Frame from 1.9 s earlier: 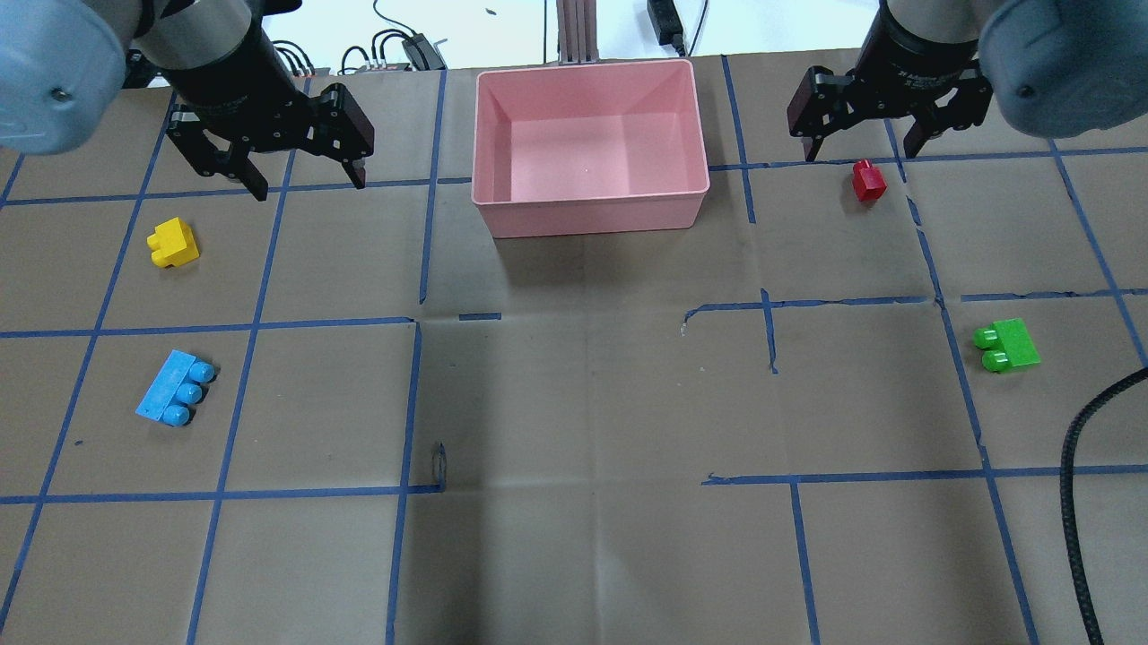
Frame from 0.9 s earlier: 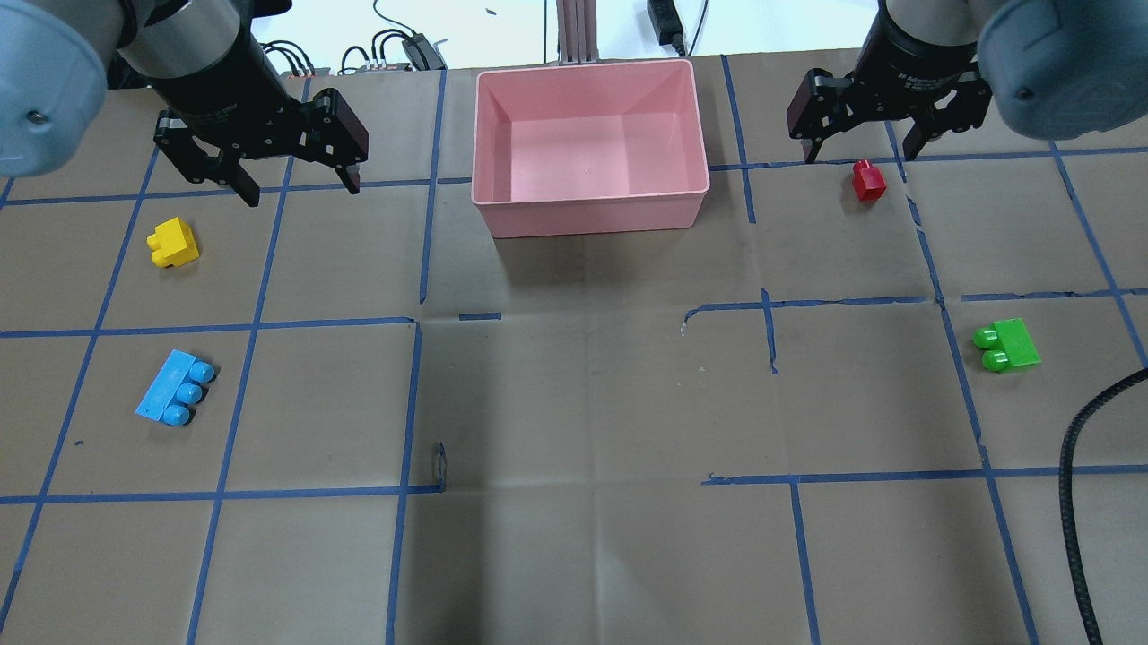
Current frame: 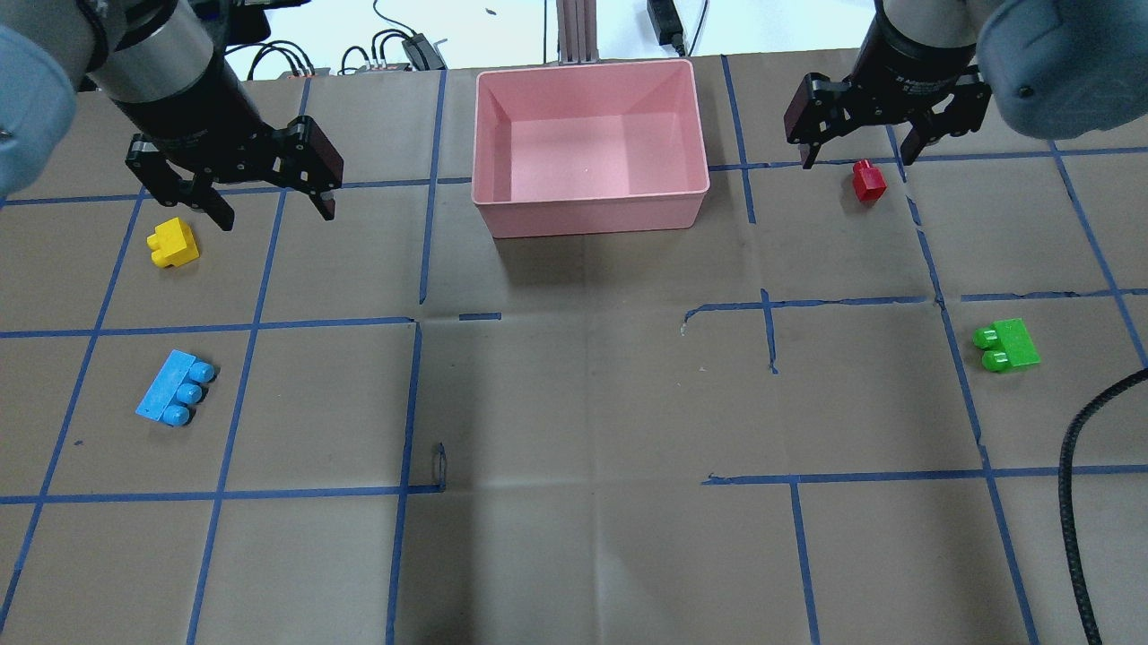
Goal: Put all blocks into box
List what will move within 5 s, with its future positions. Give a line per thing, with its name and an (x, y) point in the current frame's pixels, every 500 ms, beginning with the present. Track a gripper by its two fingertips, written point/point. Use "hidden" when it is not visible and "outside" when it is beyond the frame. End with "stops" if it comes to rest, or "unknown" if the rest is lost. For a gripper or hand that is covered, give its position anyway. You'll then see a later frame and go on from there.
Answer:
green block: (1006, 346) (1006, 346) (1006, 346) (1006, 346) (1006, 346) (1006, 346) (1006, 346) (1009, 347) (1016, 344) (1024, 277) (926, 143)
robot's left gripper: (232, 223)/(323, 213) (63, 235)/(147, 238) outside/(60, 316) (75, 335)/(130, 357) (127, 356)/(178, 376) (155, 369)/(206, 386) (161, 364)/(212, 382) (165, 362)/(215, 379) (176, 363)/(218, 378) (185, 369)/(214, 379) (191, 372)/(207, 377)
robot's right gripper: (807, 162)/(898, 160) (795, 206)/(883, 204) (868, 213)/(956, 198) (1006, 249)/(1089, 235) (982, 311)/(1053, 298) (971, 337)/(1038, 326) (969, 349)/(1034, 339) (972, 351)/(1036, 343) (984, 350)/(1027, 344) (1002, 298)/(1046, 289) (916, 140)/(956, 120)

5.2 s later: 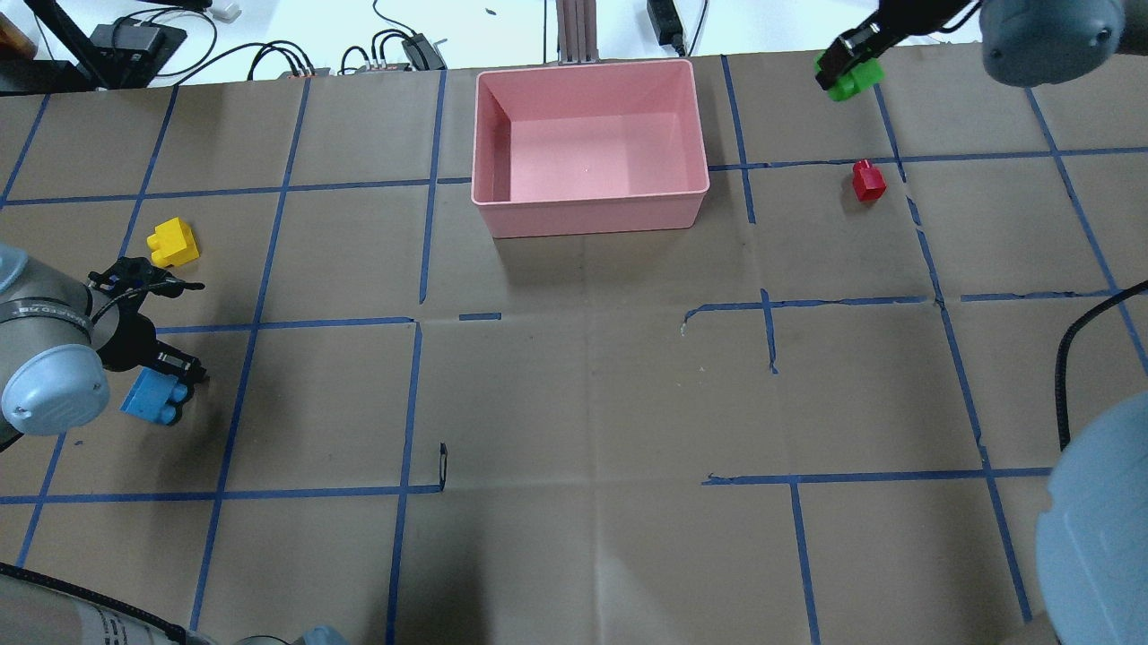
green block: (854, 75) (675, 55) (618, 116) (610, 150) stops
blue block: (160, 389) (149, 385) (129, 339) (184, 257) (298, 166) (455, 108) (529, 126) (551, 137) (561, 143) stops
robot's left gripper: (192, 372)/(206, 377) (187, 370)/(196, 373) (164, 334)/(172, 336) (187, 246)/(197, 247) (313, 153)/(323, 152) (466, 98)/(476, 96) (536, 115)/(546, 112) (526, 110)/(572, 99) (467, 65)/(529, 48) (301, 58)/(362, 43) (153, 112)/(212, 93)
robot's right gripper: (827, 85)/(864, 63) (645, 58)/(677, 38) (585, 92)/(620, 73) (584, 101)/(633, 74) (712, 64)/(769, 43) (857, 109)/(922, 88) (857, 159)/(918, 144) (854, 184)/(910, 172) (851, 188)/(906, 178) (850, 189)/(896, 183) (853, 194)/(889, 189)

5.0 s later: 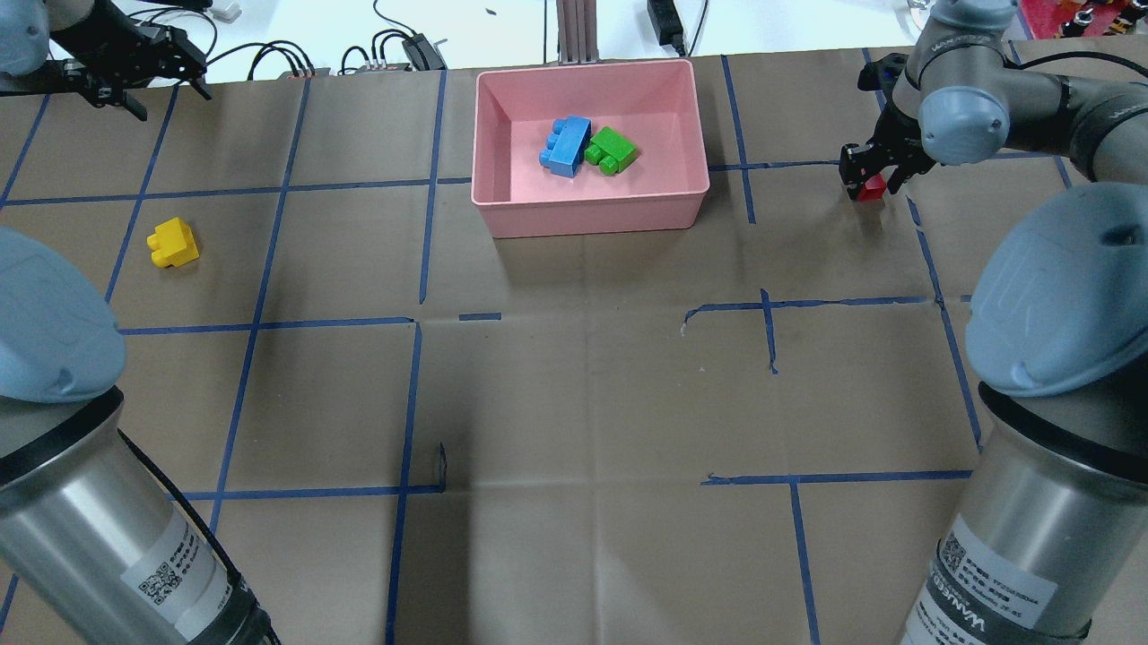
red block: (868, 179) (875, 174) (830, 119) (753, 68) (630, 60) (594, 73) (577, 150) (559, 180) (547, 186) stops
yellow block: (172, 242) (172, 242) (172, 242) (172, 242) (174, 242) (174, 242) (158, 216) (196, 145) (290, 85) (412, 93) (515, 113)
robot's left gripper: (147, 118)/(206, 98) (121, 191)/(177, 160) (127, 231)/(179, 198) (145, 253)/(194, 220) (152, 258)/(198, 227) (159, 258)/(194, 235) (146, 236)/(181, 215) (153, 155)/(195, 139) (271, 90)/(316, 82) (410, 79)/(454, 75) (499, 113)/(539, 110)
robot's right gripper: (854, 194)/(888, 190) (862, 187)/(883, 184) (845, 134)/(867, 129) (739, 82)/(762, 76) (608, 67)/(632, 63) (586, 82)/(617, 78) (571, 85)/(635, 76) (602, 84)/(667, 67) (670, 120)/(751, 93) (750, 261)/(844, 240) (804, 283)/(905, 272)

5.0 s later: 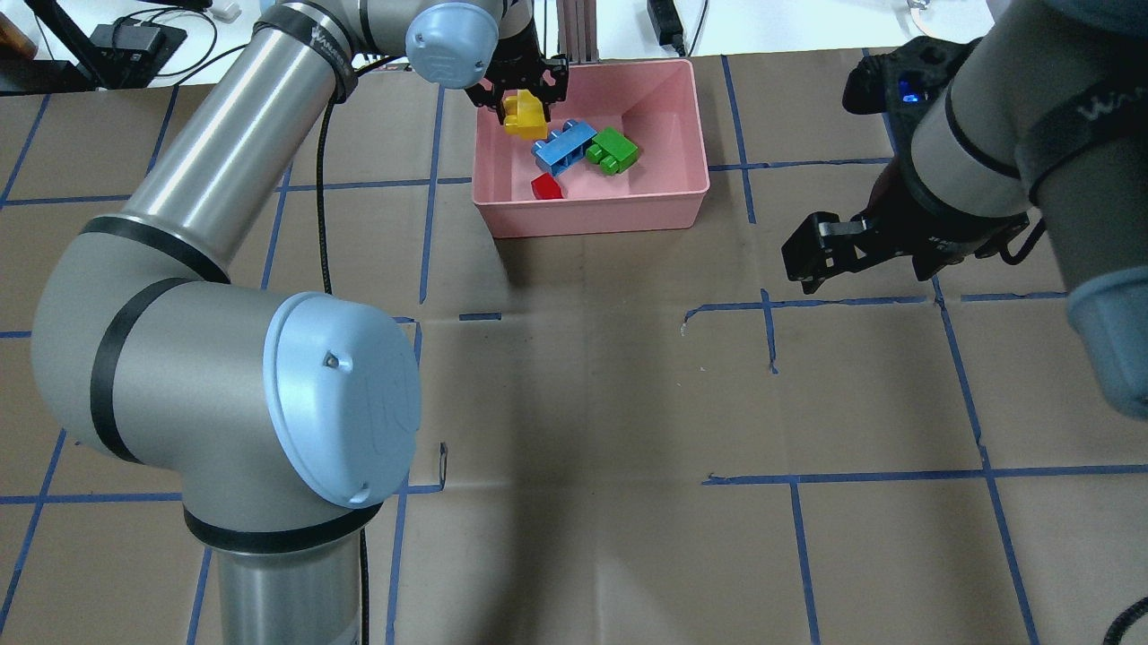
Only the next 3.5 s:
robot's left gripper: (502, 114)/(541, 111) (509, 91)/(560, 87) (456, 53)/(520, 46) (371, 61)/(444, 55) (323, 117)/(408, 112) (298, 194)/(384, 190) (274, 231)/(360, 226) (273, 230)/(359, 224)
robot's right gripper: (806, 279)/(908, 268) (816, 221)/(925, 210) (809, 215)/(913, 205) (790, 221)/(884, 211) (800, 205)/(900, 195) (801, 209)/(902, 200) (797, 213)/(897, 205) (792, 231)/(890, 223)

